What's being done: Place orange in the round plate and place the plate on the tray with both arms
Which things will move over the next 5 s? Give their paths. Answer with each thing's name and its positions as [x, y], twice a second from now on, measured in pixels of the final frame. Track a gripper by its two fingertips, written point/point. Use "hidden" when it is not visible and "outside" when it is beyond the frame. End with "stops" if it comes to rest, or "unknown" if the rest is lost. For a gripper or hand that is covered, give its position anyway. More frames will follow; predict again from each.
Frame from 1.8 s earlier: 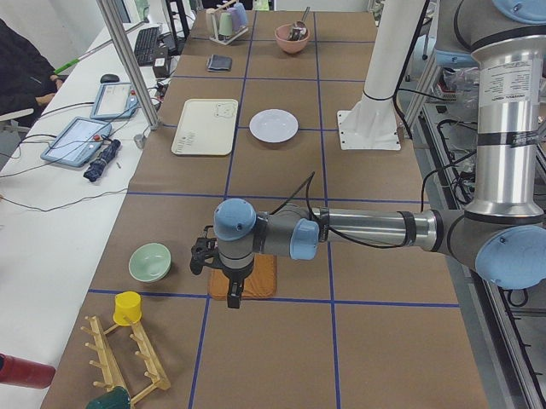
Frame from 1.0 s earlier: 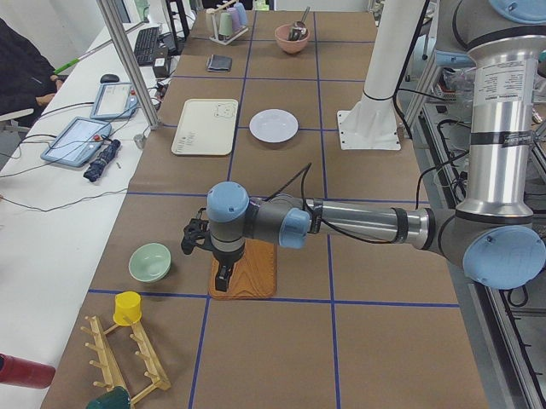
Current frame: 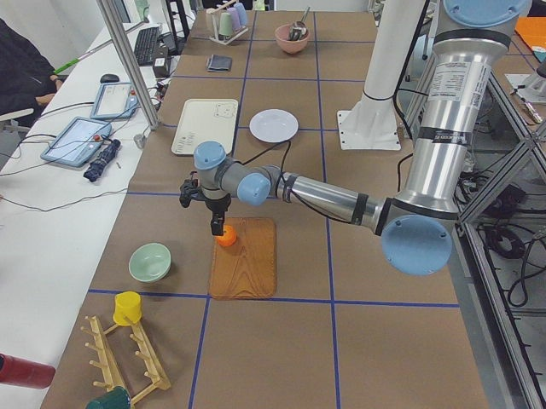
orange: [225, 236] [225, 236] [225, 236] [225, 236] [228, 220] [234, 182] [240, 144] [250, 131] [261, 127] [271, 125] [272, 126]
robot's left gripper: [220, 235]/[225, 213] [220, 235]/[223, 214] [221, 241]/[223, 220] [226, 245]/[228, 225] [228, 246]/[231, 227] [222, 221]/[224, 206] [234, 161]/[233, 148] [266, 124]/[263, 114] [272, 126]/[269, 116] [276, 131]/[273, 121] [277, 133]/[274, 121]

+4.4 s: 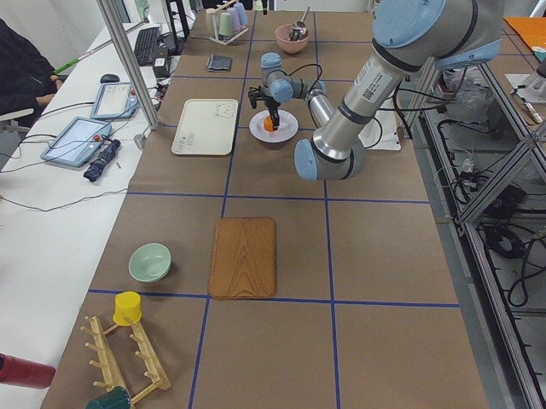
robot's left gripper: [275, 130]/[273, 120] [277, 133]/[274, 123] [271, 131]/[268, 117] [239, 149]/[240, 133] [217, 173]/[222, 156] [211, 183]/[217, 166] [210, 185]/[216, 168] stops
robot's right gripper: [267, 12]/[266, 6] [266, 12]/[266, 6] [260, 16]/[259, 11] [253, 45]/[254, 40] [254, 79]/[258, 80] [265, 94]/[270, 99] [270, 100]/[275, 104] [272, 105]/[276, 109] [272, 109]/[277, 112] [274, 112]/[278, 115] [274, 116]/[276, 117]

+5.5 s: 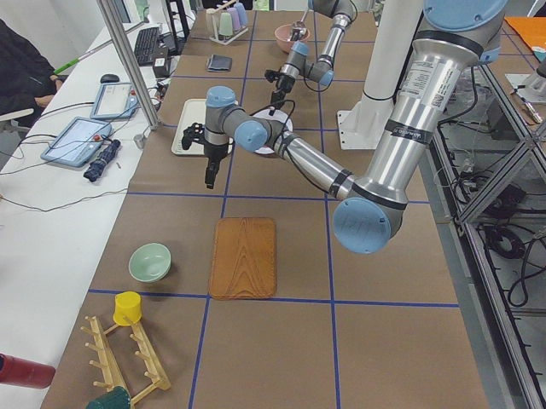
round white plate: [269, 131] [248, 120] [223, 115] [210, 117] [208, 122] stops
robot's left gripper: [210, 188]/[216, 171] [210, 189]/[216, 172] [210, 189]/[216, 172] [210, 188]/[216, 171] [210, 190]/[215, 173] [209, 190]/[215, 173] [199, 203]/[208, 186] [175, 257]/[196, 237] [192, 317]/[210, 288] [206, 328]/[219, 297] [210, 305]/[218, 274]
robot's right gripper: [271, 114]/[272, 115] [255, 104]/[255, 105] [227, 98]/[228, 99] [212, 105]/[213, 105] [217, 108]/[220, 110] [227, 92]/[236, 89] [242, 57]/[247, 47] [253, 20]/[251, 11] [267, 4]/outside [274, 2]/outside [275, 1]/outside

